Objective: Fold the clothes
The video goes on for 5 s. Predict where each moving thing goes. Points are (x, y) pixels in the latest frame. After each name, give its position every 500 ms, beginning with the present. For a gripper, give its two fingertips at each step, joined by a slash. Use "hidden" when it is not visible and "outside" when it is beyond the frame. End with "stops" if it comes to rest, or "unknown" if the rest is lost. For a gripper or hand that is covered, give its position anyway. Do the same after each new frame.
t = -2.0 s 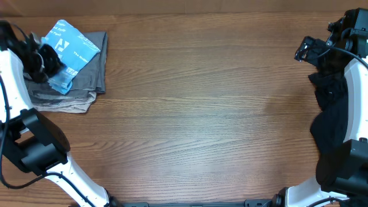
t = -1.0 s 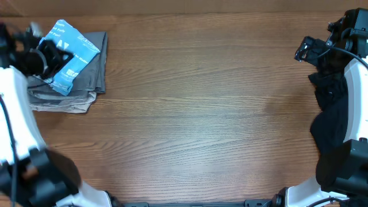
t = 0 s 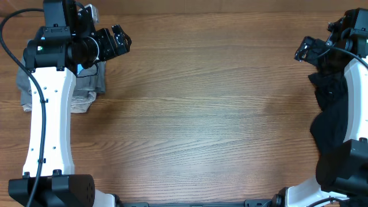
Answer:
robot's right gripper: (296, 54)/(324, 66) (297, 51)/(326, 63) (296, 57)/(338, 58) (331, 159)/outside (319, 190)/(364, 178) (290, 153)/(329, 142) (271, 125)/(307, 110) (263, 122)/(296, 107) (253, 119)/(283, 110) (251, 122)/(279, 115) (251, 121)/(281, 115)

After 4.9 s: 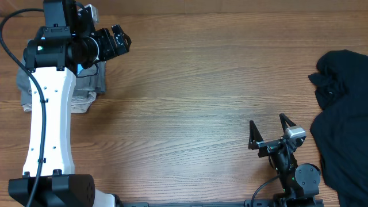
robot's left gripper: (103, 53)/(129, 41) (103, 53)/(129, 41) (103, 53)/(129, 41) (103, 53)/(129, 41) (80, 51)/(114, 42) (40, 118)/(91, 128) (65, 166)/(109, 178) (91, 161)/(124, 161) (91, 120)/(123, 123) (94, 115)/(123, 115) (91, 120)/(119, 116)

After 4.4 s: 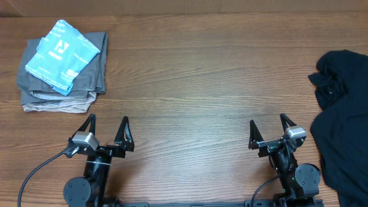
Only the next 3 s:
robot's left gripper: (94, 114)/(125, 116) (90, 119)/(119, 116) (91, 125)/(119, 119) stops

